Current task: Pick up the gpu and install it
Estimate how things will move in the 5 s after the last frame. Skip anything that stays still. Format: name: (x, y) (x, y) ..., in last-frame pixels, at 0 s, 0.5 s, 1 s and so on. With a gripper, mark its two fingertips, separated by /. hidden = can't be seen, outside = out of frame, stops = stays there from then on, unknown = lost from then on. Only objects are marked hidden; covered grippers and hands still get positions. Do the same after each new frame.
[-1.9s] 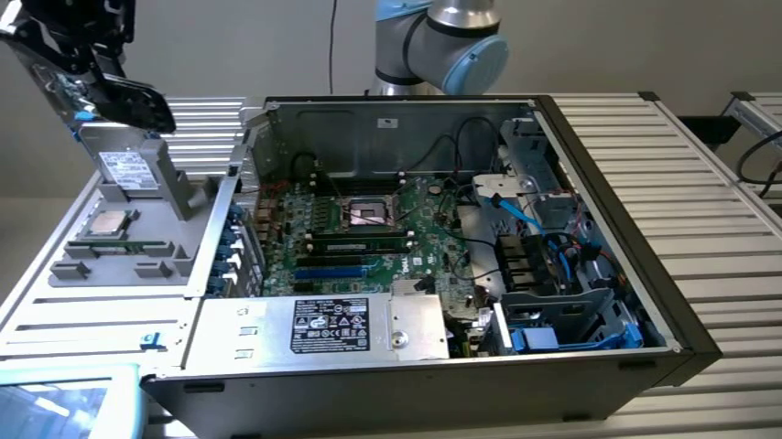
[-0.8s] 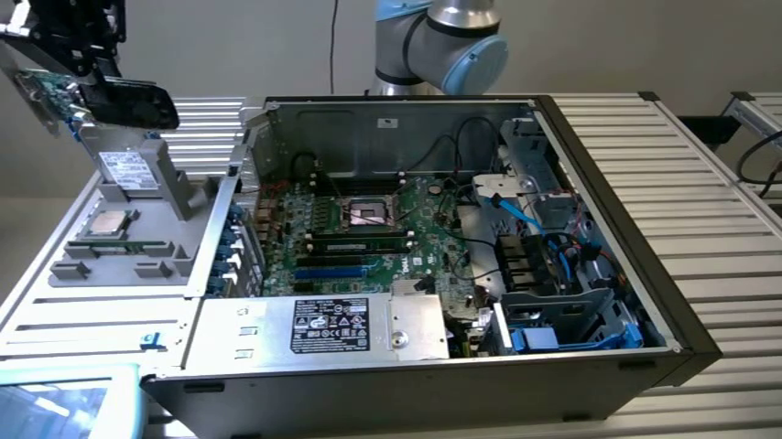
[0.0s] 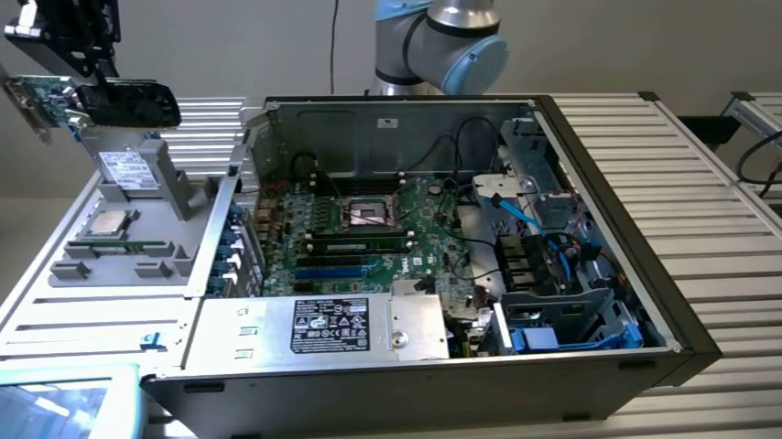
green and black graphics card: (94, 100) (99, 100) (103, 100) (110, 98) (118, 96) (126, 93) (140, 92) (159, 91) (180, 91) (203, 91) (225, 91)
gripper: (110, 91)/(102, 100) (110, 91)/(103, 100) (120, 91)/(112, 100) (131, 91)/(124, 100) (138, 89)/(131, 98) (144, 81)/(137, 91) (158, 80)/(151, 89) (177, 80)/(172, 89) (199, 80)/(194, 89) (221, 80)/(217, 89) (243, 80)/(239, 89)

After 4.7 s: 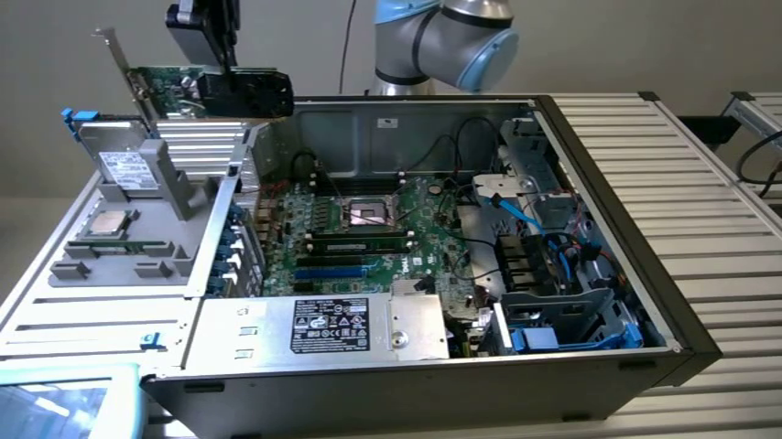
green and black graphics card: (211, 91) (234, 91) (256, 91) (278, 91) (300, 91) (318, 91) (321, 91) (321, 91) (321, 93) (321, 99) (321, 106)
gripper: (230, 80)/(226, 89) (252, 80)/(249, 89) (274, 80)/(271, 89) (296, 80)/(294, 89) (317, 80)/(316, 89) (334, 79)/(333, 89) (334, 79)/(333, 89) (334, 79)/(333, 89) (334, 79)/(333, 89) (334, 86)/(334, 96) (335, 94)/(334, 104)

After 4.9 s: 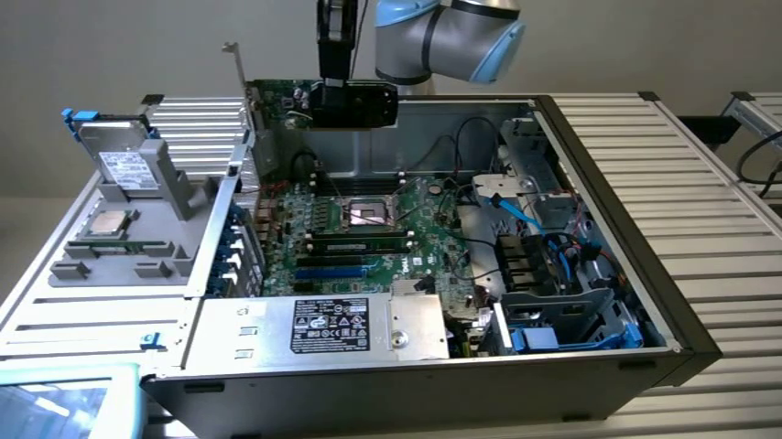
green and black graphics card: (321, 104) (322, 118) (323, 132) (323, 146) (324, 161) (324, 172) (325, 182) (325, 189) (325, 195) (325, 204) (325, 211)
gripper: (335, 93)/(334, 102) (335, 104)/(334, 114) (335, 120)/(335, 130) (335, 134)/(335, 145) (336, 149)/(335, 160) (336, 161)/(336, 173) (337, 171)/(336, 183) (338, 178)/(337, 190) (338, 185)/(338, 197) (339, 194)/(338, 207) (338, 201)/(338, 213)

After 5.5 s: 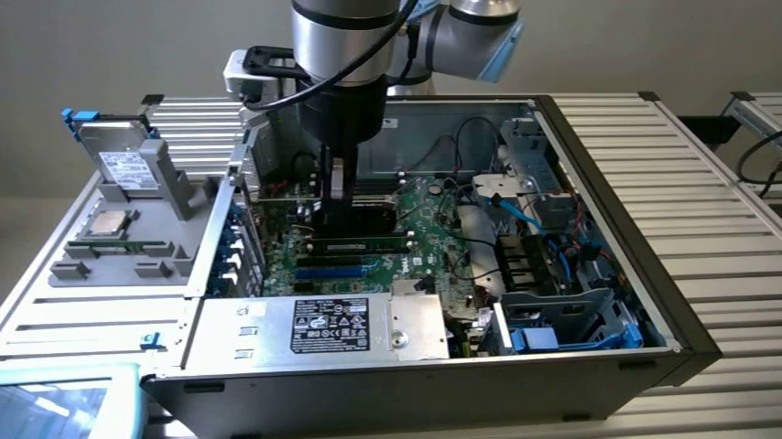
green and black graphics card: (324, 217) (323, 224) (323, 230) (322, 236) (322, 240) stops
gripper: (337, 207)/(336, 219) (336, 212)/(335, 225) (336, 220)/(335, 232) (336, 228)/(336, 240) (332, 235)/(332, 247) stops

